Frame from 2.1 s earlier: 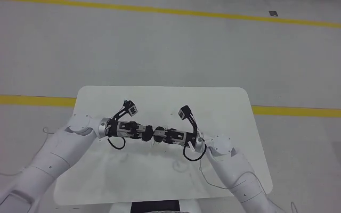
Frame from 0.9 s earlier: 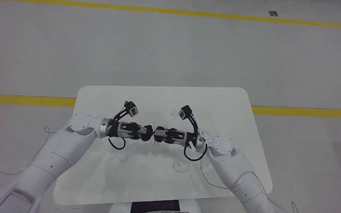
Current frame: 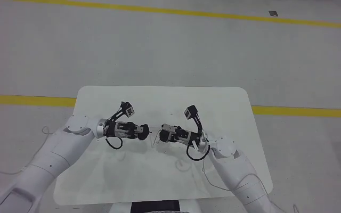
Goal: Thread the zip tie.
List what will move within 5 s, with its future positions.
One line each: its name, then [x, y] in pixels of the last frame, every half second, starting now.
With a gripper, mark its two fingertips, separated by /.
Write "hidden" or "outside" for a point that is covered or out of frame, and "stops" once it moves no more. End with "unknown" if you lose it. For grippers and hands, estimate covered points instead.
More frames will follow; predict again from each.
small black plastic piece: [150, 132] [148, 124] [144, 121] [144, 121] [144, 121] [144, 121] [144, 121] [144, 121] [144, 121] [141, 121] [129, 121]
robot's left gripper: [149, 131]/[149, 131] [147, 123]/[147, 122] [143, 120]/[143, 120] [143, 120]/[143, 120] [143, 120]/[143, 120] [143, 120]/[143, 120] [143, 120]/[143, 120] [143, 120]/[143, 120] [143, 120]/[143, 120] [143, 119]/[143, 119] [125, 120]/[125, 120]
robot's right gripper: [163, 126]/[160, 134] [164, 126]/[161, 135] [164, 126]/[161, 135] [164, 126]/[161, 135] [156, 128]/[165, 136] [149, 135]/[168, 140] [148, 135]/[170, 137] [145, 133]/[171, 130] stops

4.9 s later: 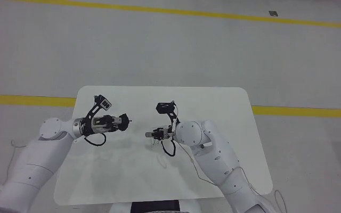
robot's right gripper: [145, 135]/[171, 132] [145, 135]/[171, 132] [144, 136]/[172, 130] [141, 135]/[170, 132] [141, 135]/[169, 134] [140, 135]/[168, 134] [150, 135]/[160, 135] [155, 135]/[161, 135] stops

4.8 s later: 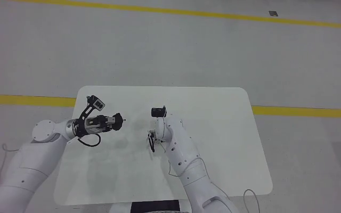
black zip tie: [157, 137] [157, 137] [157, 137] [157, 137] [157, 137] [157, 137] hidden [152, 132] [152, 126] [150, 117] [149, 107]
robot's right gripper: [156, 136]/[161, 136] [157, 135]/[162, 135] [157, 134]/[162, 134] [157, 134]/[163, 134] [157, 135]/[163, 134] [160, 134]/[161, 134] [158, 134]/[159, 134] [153, 131]/[154, 131] [151, 131]/[152, 131] [155, 112]/[156, 112] [149, 108]/[149, 108]

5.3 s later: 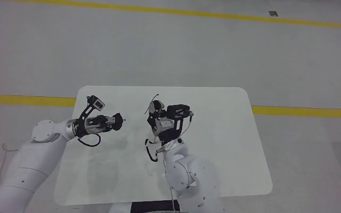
black zip tie: [150, 103] [147, 105] [140, 108] [134, 109] [130, 111] [126, 113] [125, 113] [124, 113] [124, 113] [126, 112] [130, 110]
robot's right gripper: [152, 102]/[152, 102] [145, 106]/[146, 106] [143, 105]/[143, 105] [131, 110]/[131, 109] [128, 110]/[129, 110] [126, 111]/[127, 111] [126, 111]/[126, 111] [125, 111]/[126, 111] [125, 111]/[125, 111] [127, 110]/[127, 110] [128, 109]/[129, 109]

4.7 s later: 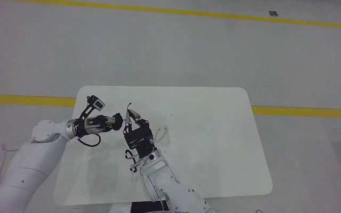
black zip tie: [127, 111] [132, 110] [137, 110] [143, 109] [150, 109] [150, 109] [150, 109] [152, 108] [151, 107] stops
small black plastic piece: [124, 120] [124, 120] [127, 121] [133, 121] [140, 122] [147, 114] stops
robot's left gripper: [123, 120]/[122, 119] [123, 120]/[122, 119] [123, 120]/[122, 119] [123, 120]/[123, 120] [139, 122]/[139, 122] [146, 114]/[146, 114] stops
robot's right gripper: [128, 109]/[129, 109] [128, 109]/[129, 109] [143, 107]/[144, 107] [151, 107]/[151, 107] [150, 107]/[151, 107] [150, 107]/[151, 107] [150, 107]/[151, 107] [153, 106]/[153, 106] [151, 104]/[151, 104] stops

